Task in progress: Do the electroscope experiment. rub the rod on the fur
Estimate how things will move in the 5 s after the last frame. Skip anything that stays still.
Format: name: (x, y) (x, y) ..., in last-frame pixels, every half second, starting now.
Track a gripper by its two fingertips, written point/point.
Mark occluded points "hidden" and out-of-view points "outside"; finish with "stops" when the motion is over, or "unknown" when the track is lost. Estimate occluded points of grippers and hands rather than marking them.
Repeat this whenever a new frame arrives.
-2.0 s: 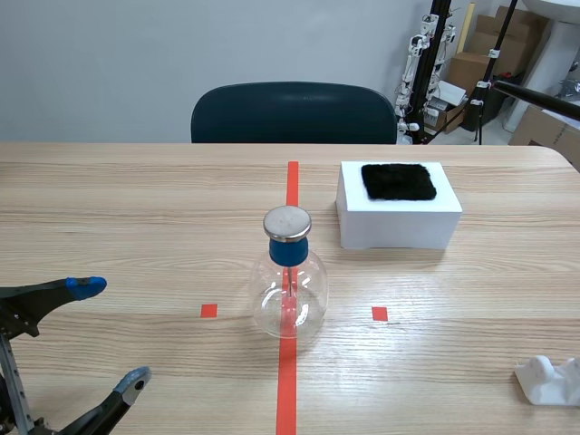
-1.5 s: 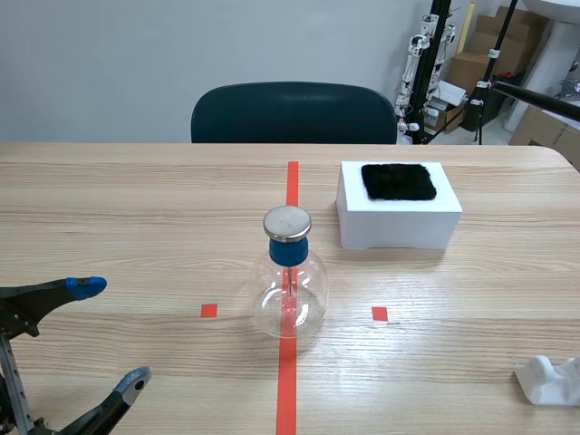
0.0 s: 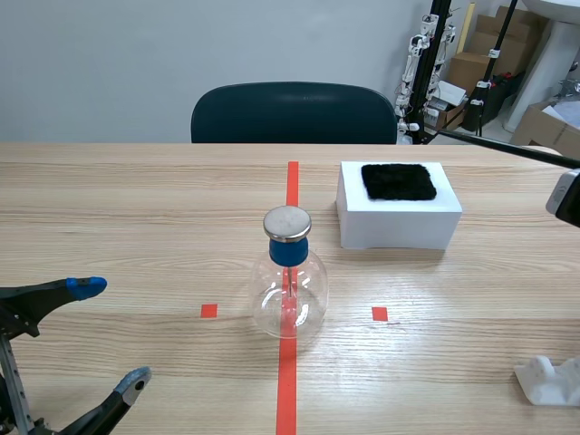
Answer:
black rubber rod: (533, 155) (525, 161) (517, 167) (516, 166) (522, 157) (515, 161) (507, 165) (508, 165) (514, 163) (483, 169) (503, 166)
robot's right gripper: outside outside outside (574, 156)/(575, 147) outside outside (556, 163)/(556, 154) (578, 159)/(578, 150) outside (548, 164)/(549, 156) (575, 160)/(576, 151)

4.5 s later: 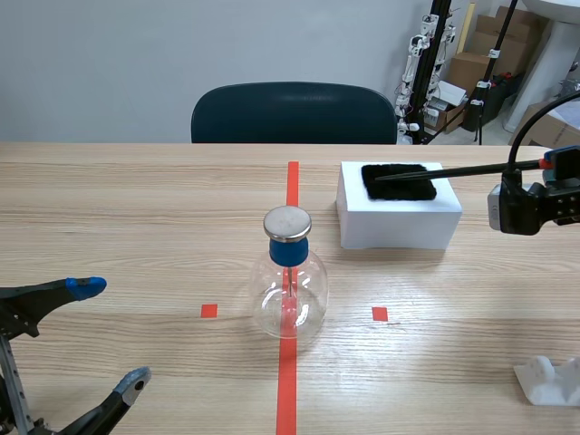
black rubber rod: (483, 169) (503, 166) (500, 166) (501, 167) (515, 165) (493, 169) (520, 158) (544, 78) (536, 146) (498, 238) (473, 196)
robot's right gripper: (548, 164)/(549, 156) (575, 160)/(576, 151) (578, 159)/outside (545, 167)/(545, 158) outside (561, 163)/(562, 154) outside outside outside outside outside

